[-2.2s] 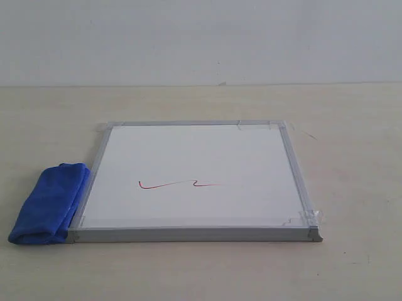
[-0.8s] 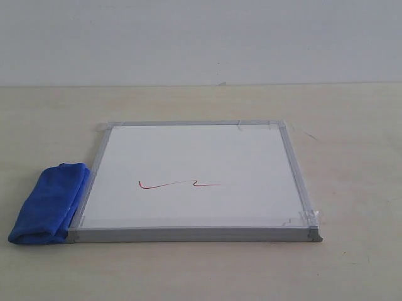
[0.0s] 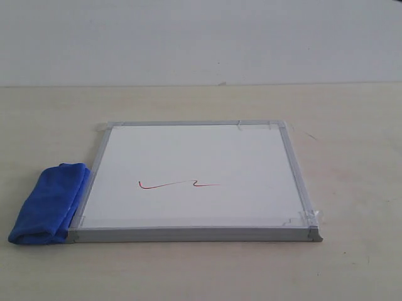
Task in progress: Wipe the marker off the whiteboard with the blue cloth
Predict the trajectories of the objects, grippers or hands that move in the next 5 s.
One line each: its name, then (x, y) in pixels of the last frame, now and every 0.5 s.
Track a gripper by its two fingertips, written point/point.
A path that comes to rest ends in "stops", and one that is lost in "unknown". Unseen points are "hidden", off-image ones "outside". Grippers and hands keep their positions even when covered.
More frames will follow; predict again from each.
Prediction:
blue cloth: (50, 204) (50, 204) (50, 204) (50, 204) (50, 204) (50, 204) (50, 204) (50, 204) (50, 204) (51, 205) (66, 171)
robot's right gripper: outside (86, 47)/(86, 47) outside outside (25, 121)/(25, 121) (46, 154)/(68, 147) (20, 188)/(65, 171) (22, 205)/(72, 187) (21, 213)/(71, 196) (49, 213)/(57, 210) (45, 196)/(50, 193)

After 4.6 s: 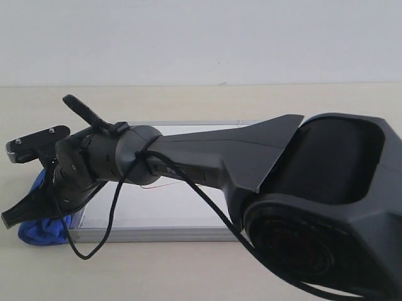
blue cloth: (51, 206) (69, 163) (182, 156) (243, 168) (227, 173) (208, 176) (190, 179) (221, 171) (264, 161) (222, 170) (162, 187)
robot's right gripper: (49, 213)/(55, 210) (42, 177)/(48, 173) (177, 156)/(181, 153) (242, 175)/(246, 172) (181, 189)/(184, 185) (202, 185)/(205, 182) (209, 185)/(212, 182) (154, 192)/(157, 189) (257, 166)/(260, 163) (176, 187)/(179, 185) (212, 176)/(215, 173)

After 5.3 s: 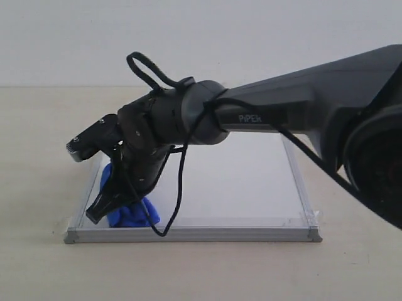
blue cloth: (127, 197) (174, 171) (144, 176) (136, 177) (167, 161) (169, 162) (154, 177) (247, 154) (309, 126) (324, 146) (328, 165)
robot's right gripper: (125, 199)/(128, 197) (164, 180)/(166, 178) (136, 182)/(139, 180) (171, 168)/(174, 166) (144, 173)/(147, 171) (134, 179)/(137, 177) (157, 177)/(159, 174) (250, 160)/(253, 159) (306, 123)/(309, 121) (341, 145)/(344, 143) (325, 167)/(327, 165)

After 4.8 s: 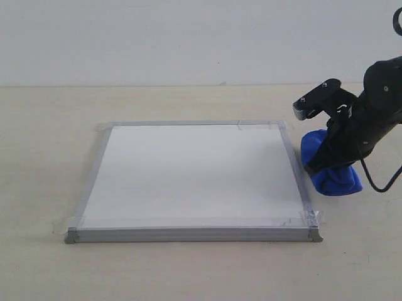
robot's right gripper: (328, 163)/(331, 161) (322, 168)/(325, 166) (309, 176)/(339, 159) (327, 169)/(327, 168) (332, 149)/(332, 149) (370, 111)/(371, 111) outside outside outside outside outside

